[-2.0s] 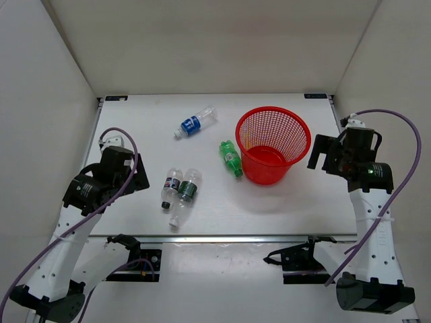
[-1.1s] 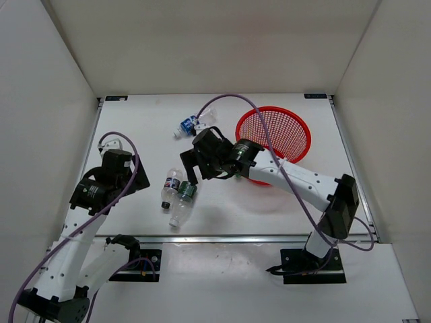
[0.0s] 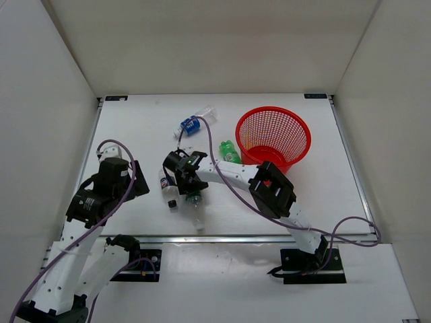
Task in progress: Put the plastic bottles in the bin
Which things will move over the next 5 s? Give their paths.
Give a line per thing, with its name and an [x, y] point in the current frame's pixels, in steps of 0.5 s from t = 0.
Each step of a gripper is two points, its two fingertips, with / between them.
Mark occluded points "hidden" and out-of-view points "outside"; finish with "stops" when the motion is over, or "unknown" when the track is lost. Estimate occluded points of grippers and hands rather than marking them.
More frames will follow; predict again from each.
clear bottle with green label: [194, 199] [230, 126] [267, 129] [256, 145] [266, 152] [276, 147] [271, 141] [269, 139] stops
small clear bottle with black cap: [168, 188] [168, 186] [170, 186] [170, 186] [172, 183] [223, 118] [271, 151] [270, 160] [270, 160] hidden hidden
robot's left gripper: [120, 192]/[144, 184] [134, 193]/[157, 186] [146, 190]/[168, 185] [153, 188]/[174, 183] [164, 187]/[179, 184] [214, 120]/[228, 121] [266, 116]/[286, 121] [193, 111]/[216, 113] [129, 184]/[152, 176] [122, 183]/[146, 176] [120, 182]/[145, 176]
robot's right gripper: [188, 191]/[201, 187] [222, 107]/[237, 108] [267, 110]/[288, 114] [295, 102]/[325, 109] [335, 163]/[362, 179] [330, 171]/[357, 186] [328, 168]/[355, 183] [308, 124]/[341, 129] [197, 140]/[220, 127] [213, 156]/[232, 143] [223, 157]/[235, 149]

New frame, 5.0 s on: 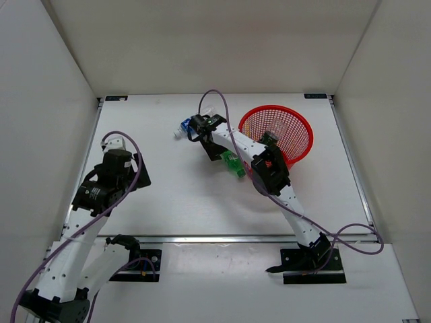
green plastic bottle: [231, 159] [251, 136] [272, 113] [267, 146] [281, 156] [286, 153] [288, 153] [288, 153] [288, 153] [286, 151] [282, 148]
clear bottle with blue label: [197, 122] [197, 122] [197, 122] [197, 122] [197, 122] [197, 122] [200, 124] [200, 94] [253, 92] [268, 124] [270, 145]
robot's left gripper: [120, 183]/[145, 176] [123, 173]/[147, 166] [142, 168]/[165, 163] [147, 161]/[170, 158] [170, 124]/[190, 125] [189, 112]/[203, 116] [197, 121]/[204, 125] [186, 98]/[197, 101] [246, 85]/[256, 87] [257, 121]/[277, 126] [110, 151]/[133, 139]
robot's right gripper: [222, 157]/[236, 148] [209, 151]/[222, 145] [261, 98]/[278, 97] [274, 116]/[301, 117] [329, 151]/[356, 166] [319, 153]/[345, 166] [319, 153]/[345, 167] [317, 151]/[343, 163] [315, 155]/[341, 166] [313, 161]/[340, 172] [327, 167]/[355, 181]

